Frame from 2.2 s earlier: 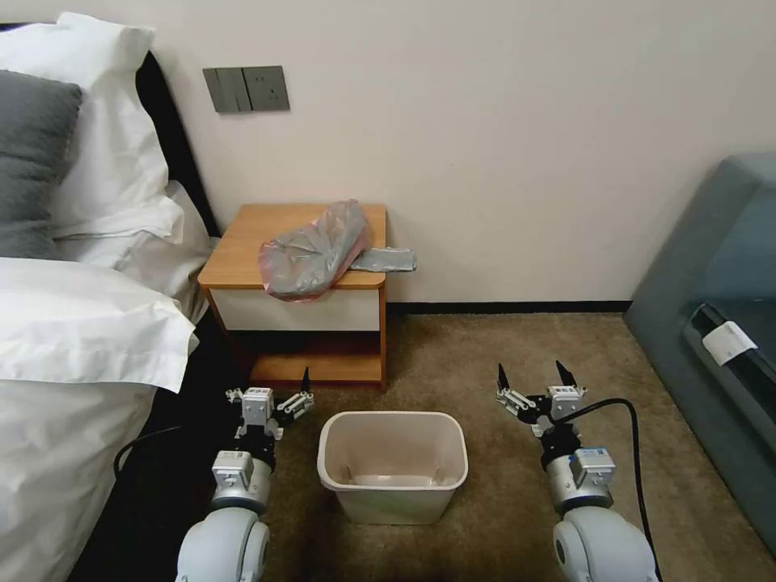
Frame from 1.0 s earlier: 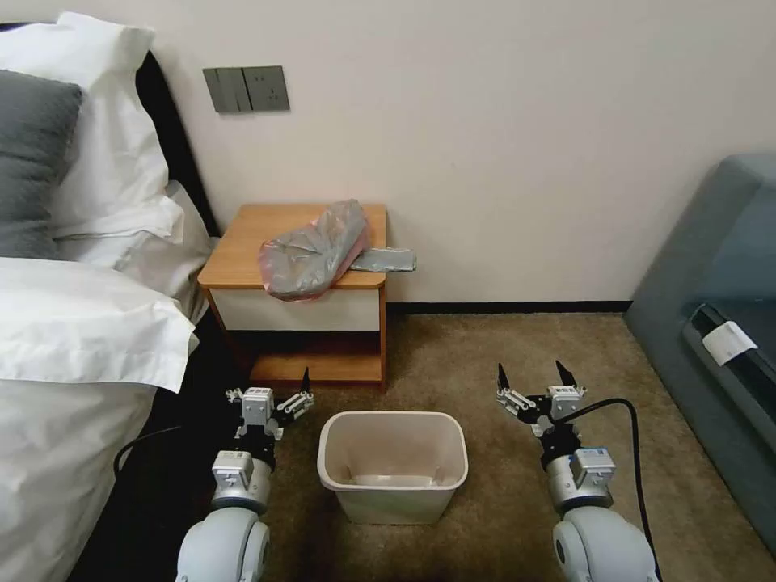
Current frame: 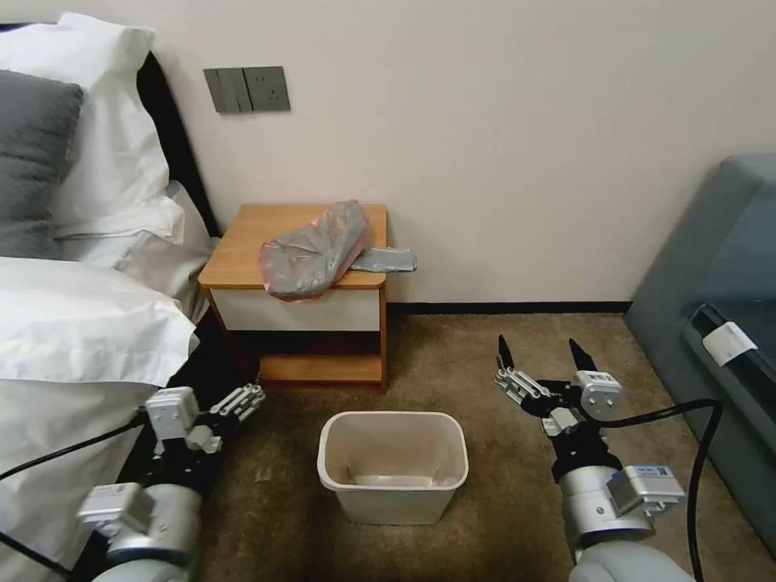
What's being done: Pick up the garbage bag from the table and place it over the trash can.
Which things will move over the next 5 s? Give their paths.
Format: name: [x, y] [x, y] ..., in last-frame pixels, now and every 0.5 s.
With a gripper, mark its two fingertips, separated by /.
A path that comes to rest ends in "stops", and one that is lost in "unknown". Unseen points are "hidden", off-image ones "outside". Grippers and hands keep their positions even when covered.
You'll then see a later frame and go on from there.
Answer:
gray garbage bag: [325, 252] [325, 252] [325, 252] [325, 252] [325, 252] [325, 252] [325, 252] [327, 254] [328, 281] [335, 331] [349, 387]
robot's left gripper: [188, 362]/[256, 353] [181, 370]/[249, 360] [161, 365]/[233, 353] [159, 383]/[233, 373] [159, 389]/[232, 378] [157, 392]/[230, 380] [158, 397]/[231, 386] [159, 396]/[233, 386] [164, 383]/[237, 374] [170, 343]/[242, 338] [182, 325]/[253, 322]
robot's right gripper: [570, 344]/[502, 339] [548, 353]/[488, 348] [507, 327]/[471, 306] [466, 295]/[447, 267] [433, 277]/[428, 243] [411, 283]/[405, 250] [398, 274]/[393, 253] [400, 261]/[400, 258] [398, 280]/[398, 280] [404, 323]/[404, 323] [396, 365]/[396, 364]

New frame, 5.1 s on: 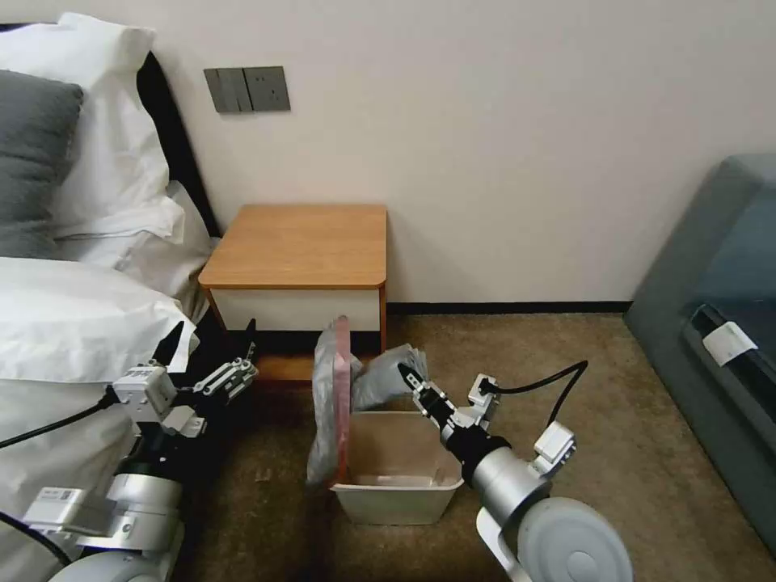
gray garbage bag: [352, 398] [348, 429] [346, 443] stops
robot's left gripper: [183, 324]/[253, 321] [189, 334]/[253, 329] [192, 347]/[251, 339] [193, 351]/[252, 344] [193, 354]/[252, 346] [192, 355]/[252, 348] [206, 361]/[266, 357] [252, 392]/[306, 393] [273, 412]/[325, 413] [276, 416]/[325, 412] [281, 425]/[328, 418]
robot's right gripper: [401, 368]/[401, 368] [418, 402]/[418, 401] [426, 431]/[426, 431] [427, 435]/[426, 435] [440, 441]/[423, 424] [460, 452]/[426, 420] [478, 437]/[443, 402] [489, 426]/[455, 391] [498, 421]/[464, 384] [497, 423]/[463, 385] [494, 426]/[459, 389]

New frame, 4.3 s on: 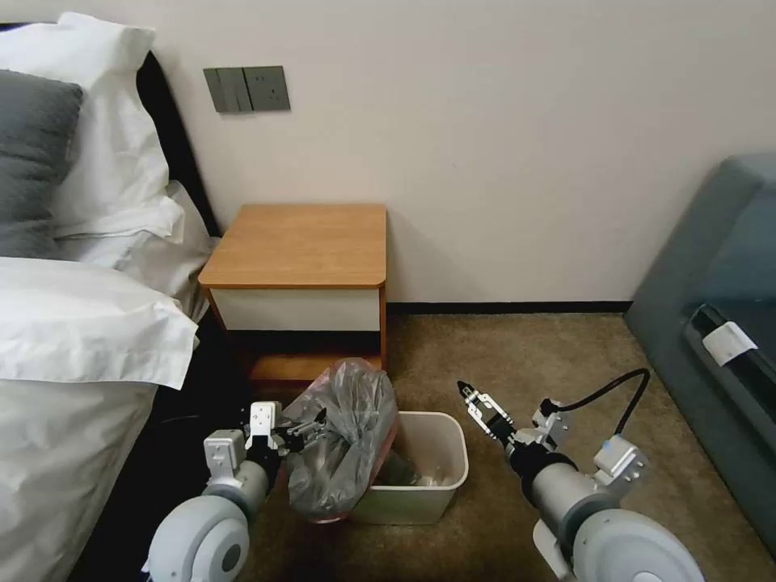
gray garbage bag: [344, 444] [345, 444] [346, 444] [351, 443] [359, 442] [360, 441] [362, 441] [365, 441] [367, 434] [357, 416] [343, 394]
white plastic trash can: [393, 466] [393, 466] [393, 466] [393, 466] [393, 466] [393, 466] [393, 466] [393, 466] [389, 456] [379, 432] [368, 408]
robot's left gripper: [274, 411]/[325, 408] [278, 422]/[326, 416] [283, 426]/[330, 418] [289, 427]/[337, 422] [302, 428]/[350, 425] [294, 423]/[344, 420] [297, 428]/[345, 426] [311, 430]/[344, 430] [327, 430]/[334, 430] [321, 387]/[325, 386] [301, 363]/[305, 363]
robot's right gripper: [495, 422]/[461, 385] [495, 425]/[461, 388] [493, 426]/[458, 389] [496, 427]/[461, 390] [500, 426]/[465, 390] [496, 426]/[462, 389] [495, 428]/[461, 391] [494, 429]/[460, 393] [495, 427]/[460, 391] [492, 388]/[453, 364] [448, 343]/[404, 359]

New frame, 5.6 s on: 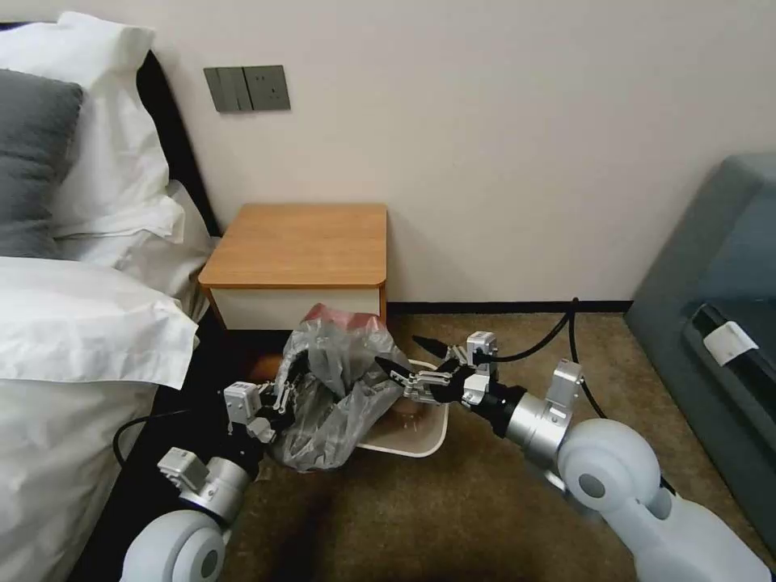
gray garbage bag: [339, 388] [342, 388] [351, 381] [352, 380] [351, 380] [351, 381] [345, 376] [338, 371] [336, 368] [340, 363] [343, 358]
white plastic trash can: [366, 404] [368, 407] [367, 404] [361, 401] [355, 397] [348, 394] [341, 385] [334, 376] [332, 371] [335, 367] [337, 362]
robot's left gripper: [299, 355]/[303, 356] [301, 357]/[305, 357] [299, 359]/[303, 359] [292, 354]/[297, 355] [292, 354]/[296, 354] [282, 350]/[286, 351] [272, 349]/[275, 349] [260, 346]/[264, 345] [261, 345]/[264, 344] [265, 344]/[268, 343] [269, 344]/[272, 343]
robot's right gripper: [413, 341]/[379, 360] [399, 345]/[384, 352] [402, 340]/[402, 340] [434, 334]/[434, 335] [437, 344]/[437, 344] [436, 362]/[436, 362] [434, 373]/[429, 371] [454, 382]/[427, 373] [452, 398]/[426, 364] [439, 376]/[427, 341] [431, 369]/[424, 333]

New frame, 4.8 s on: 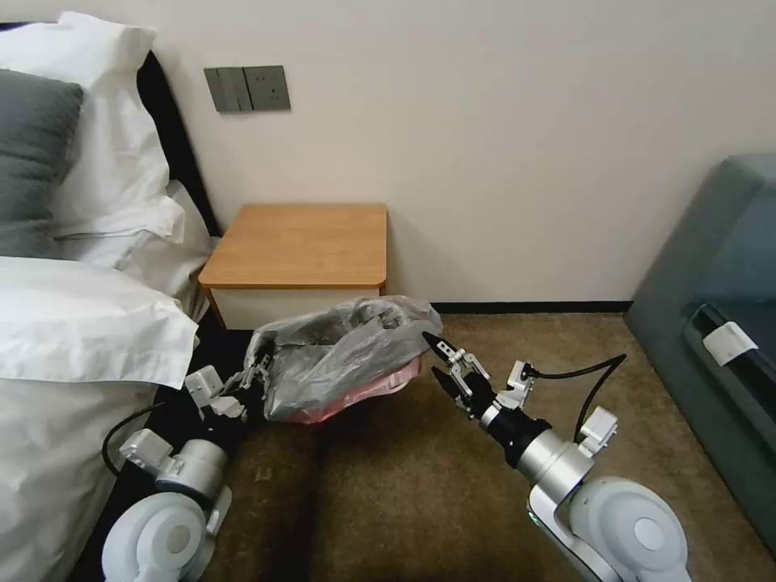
gray garbage bag: [343, 358] [343, 358] [343, 359] [343, 363] [341, 368] [339, 368] [336, 359] [333, 363] [335, 374] [341, 384] [338, 383]
white plastic trash can: [337, 363] [338, 362] [338, 361] [338, 362] [337, 361] [334, 360] [328, 358] [325, 362] [331, 373] [341, 384] [338, 383]
robot's right gripper: [434, 372]/[426, 337] [432, 363]/[426, 332] [428, 349]/[425, 338] [428, 357]/[428, 357] [430, 387]/[430, 387] [430, 388]/[430, 388] [449, 399]/[441, 395] [499, 379]/[467, 375] [449, 324]/[404, 371] [346, 357]/[328, 399] [322, 379]/[321, 383]

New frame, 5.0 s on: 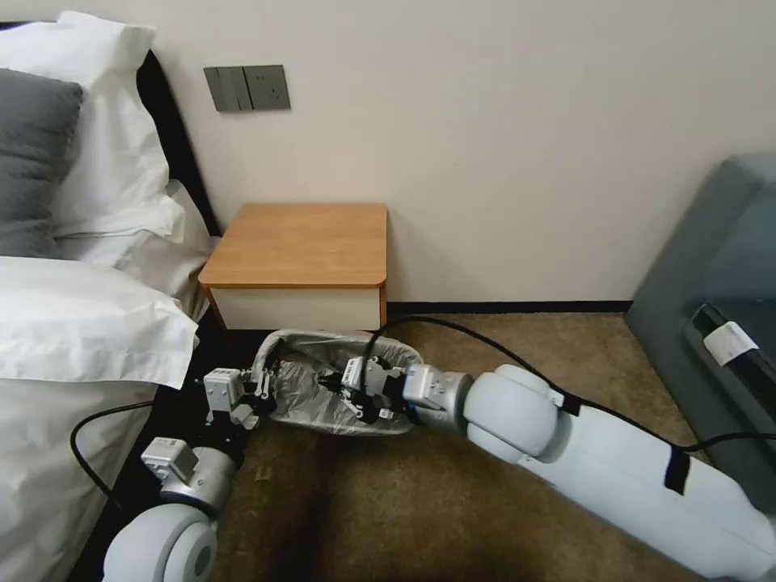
gray garbage bag: [338, 383] [346, 387] [351, 389] [352, 390] [354, 391] [358, 396] [355, 400] [350, 404] [344, 407] [359, 446] [382, 469]
white plastic trash can: [338, 383] [346, 387] [351, 389] [352, 390] [354, 391] [358, 396] [354, 400] [348, 404] [342, 407] [357, 446] [380, 470]
robot's left gripper: [274, 344]/[278, 344] [280, 343]/[285, 344] [284, 345]/[289, 345] [285, 345]/[290, 345] [287, 346]/[292, 347] [294, 351]/[299, 352] [288, 356]/[293, 357] [272, 365]/[276, 364] [275, 382]/[278, 381] [288, 415]/[292, 414] [311, 436]/[316, 435]
robot's right gripper: [322, 379]/[321, 383] [320, 383]/[320, 383] [325, 384]/[325, 385] [336, 384]/[336, 384] [340, 380]/[340, 380] [328, 377]/[328, 377] [322, 377]/[322, 378] [334, 375]/[333, 375] [449, 334]/[424, 346] [547, 352]/[482, 364] [547, 349]/[481, 359]

